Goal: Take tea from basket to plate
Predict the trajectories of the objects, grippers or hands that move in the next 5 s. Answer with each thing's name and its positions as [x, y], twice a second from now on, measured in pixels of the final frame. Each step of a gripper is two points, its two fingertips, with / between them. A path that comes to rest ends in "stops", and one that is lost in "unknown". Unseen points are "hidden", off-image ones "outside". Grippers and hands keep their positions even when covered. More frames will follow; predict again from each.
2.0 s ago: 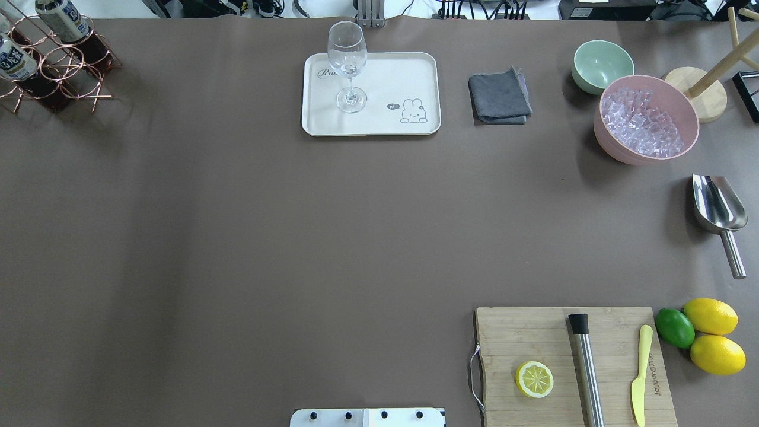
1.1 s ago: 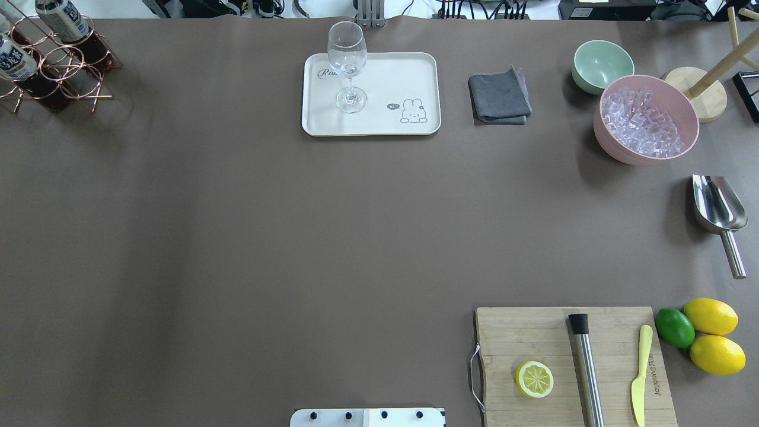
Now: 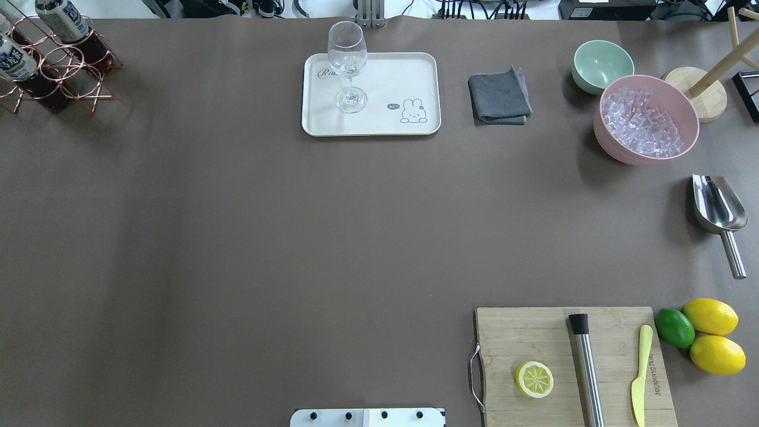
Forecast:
copper wire basket: [50, 59] [50, 59] [50, 59] [50, 59] [50, 59] [50, 59] [50, 59] [50, 59] [50, 59] [55, 54] [83, 62]
tea bottle with white cap: [71, 28] [71, 28] [71, 28] [71, 28] [71, 28] [71, 28] [71, 28] [71, 28] [71, 28] [80, 24] [119, 31]
tea bottle with white cap: [24, 69] [24, 69] [24, 69] [24, 69] [24, 69] [24, 69] [24, 69] [24, 69] [24, 68] [31, 61] [64, 66]
robot's right gripper: outside outside outside outside outside outside outside outside [705, 155]/[738, 134] [590, 163]/[605, 127] [479, 177]/[490, 133]

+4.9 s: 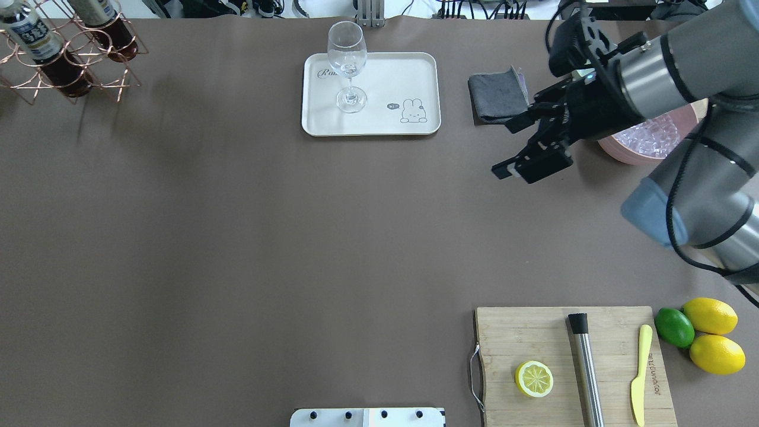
copper wire basket: [66, 45] [141, 121] [205, 168] [268, 212] [321, 249] [333, 253] [376, 242] [361, 244] [349, 246] stops
tea bottle with white cap: [101, 17] [185, 83] [246, 127] [306, 169] [358, 204] [383, 207] [417, 202] [404, 208] [392, 209] stops
tea bottle with white cap: [45, 47] [132, 130] [200, 179] [267, 225] [323, 263] [342, 268] [377, 259] [364, 261] [354, 263] stops
tea bottle with white cap: hidden [95, 102] [149, 147] [209, 195] [261, 234] [279, 230] [319, 223] [308, 226] [296, 228] stops
robot's left gripper: outside outside [157, 106]/[153, 89] [238, 164]/[234, 148] [300, 180]/[296, 164] [361, 193]/[358, 176] [364, 187]/[361, 171] [360, 192]/[357, 176] [344, 192]/[341, 176] [337, 191]/[334, 175] [335, 191]/[332, 175]
robot's right gripper: [502, 172]/[513, 130] [433, 192]/[443, 142] [401, 208]/[414, 157] [408, 216]/[419, 167] [433, 208]/[443, 159] [458, 204]/[467, 155] [456, 205]/[464, 155] [453, 212]/[461, 163] [440, 217]/[447, 167] [414, 217]/[421, 167] [392, 211]/[399, 163]

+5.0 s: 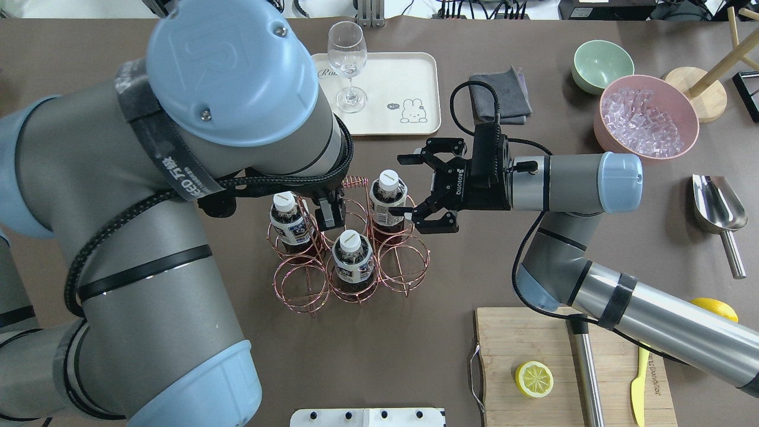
copper wire basket: [349, 248] [349, 248] [349, 248] [349, 248] [349, 247] [347, 242] [345, 235] [317, 195] [226, 150] [128, 105] [74, 58]
tea bottle with white cap: [388, 206] [389, 205] [390, 204] [392, 204] [389, 197] [400, 146] [421, 74] [437, 19] [429, 2] [412, 17] [406, 45]
tea bottle with white cap: [352, 263] [352, 263] [352, 263] [352, 263] [352, 263] [351, 259] [349, 252] [318, 211] [220, 164] [112, 112] [53, 58]
tea bottle with white cap: [293, 228] [293, 228] [293, 228] [293, 228] [292, 228] [291, 225] [289, 222] [257, 178] [173, 122] [80, 68] [24, 24]
robot's left gripper: [335, 191]/[332, 175] [334, 192]/[331, 176] [334, 193]/[331, 177] [332, 193]/[329, 178] [330, 194]/[327, 178] [330, 194]/[327, 178] [325, 186]/[322, 170] [282, 139]/[278, 123] [161, 62]/[159, 44] [7, 1]/outside outside
robot's right gripper: [390, 210]/[398, 162] [372, 195]/[381, 154] [373, 184]/[378, 160] [376, 182]/[380, 164] [368, 178]/[372, 160] [365, 137]/[372, 119] [398, 16]/outside outside outside outside outside

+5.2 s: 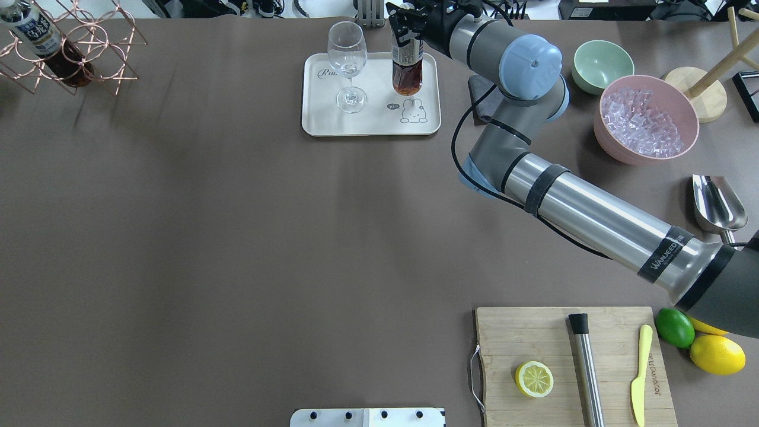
tea bottle with white cap: [407, 56] [406, 70] [408, 74] stops
tea bottle with white cap: [45, 42] [34, 56] stops
tea bottle with white cap: [15, 12] [8, 23] [9, 26] stops
robot's right gripper: [389, 6]/outside [390, 24]/[403, 15] [391, 34]/[406, 24] [387, 46]/[419, 24] outside outside [510, 58]/[535, 40] [643, 131]/[669, 114] outside outside outside

